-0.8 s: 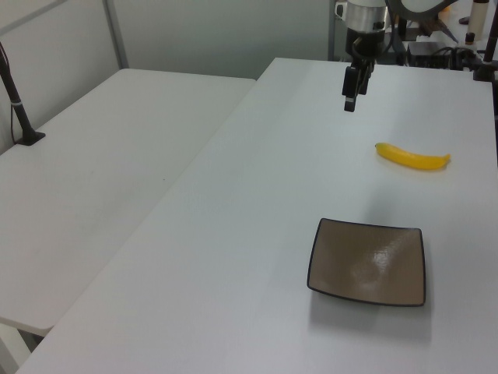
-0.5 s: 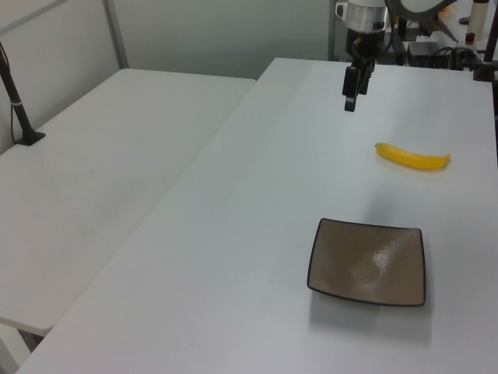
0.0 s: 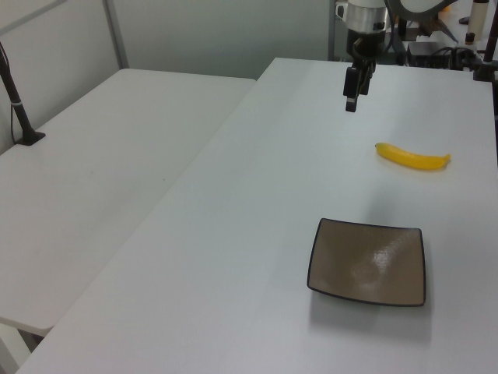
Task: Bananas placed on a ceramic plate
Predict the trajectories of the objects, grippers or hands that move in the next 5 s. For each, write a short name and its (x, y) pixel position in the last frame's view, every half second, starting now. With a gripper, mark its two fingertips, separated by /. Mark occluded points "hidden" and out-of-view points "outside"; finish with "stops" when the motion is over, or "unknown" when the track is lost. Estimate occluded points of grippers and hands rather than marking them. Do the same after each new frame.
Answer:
yellow banana: (412, 159) (412, 159) (412, 159) (412, 159) (412, 159) (412, 159) (412, 159) (412, 159) (409, 155) (397, 141) (376, 134)
gripper: (363, 95)/(351, 111) (364, 98)/(353, 114) (369, 97)/(356, 113) (379, 93)/(367, 110) (390, 93)/(378, 109) (406, 118)/(396, 135) (413, 143)/(403, 161) (415, 155)/(408, 170) (413, 160)/(410, 166) (403, 144)/(400, 149) (378, 136)/(375, 140)

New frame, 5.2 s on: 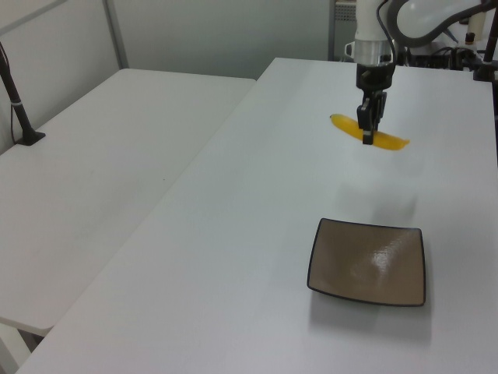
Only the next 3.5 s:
yellow banana: (369, 135) (364, 173) (353, 253) (355, 263) stops
gripper: (371, 140)/(368, 145) (369, 177)/(366, 183) (363, 211)/(357, 225) (358, 198)/(347, 217) (370, 150)/(367, 174) (377, 94)/(368, 111) (380, 79)/(370, 91) (380, 78)/(371, 92)

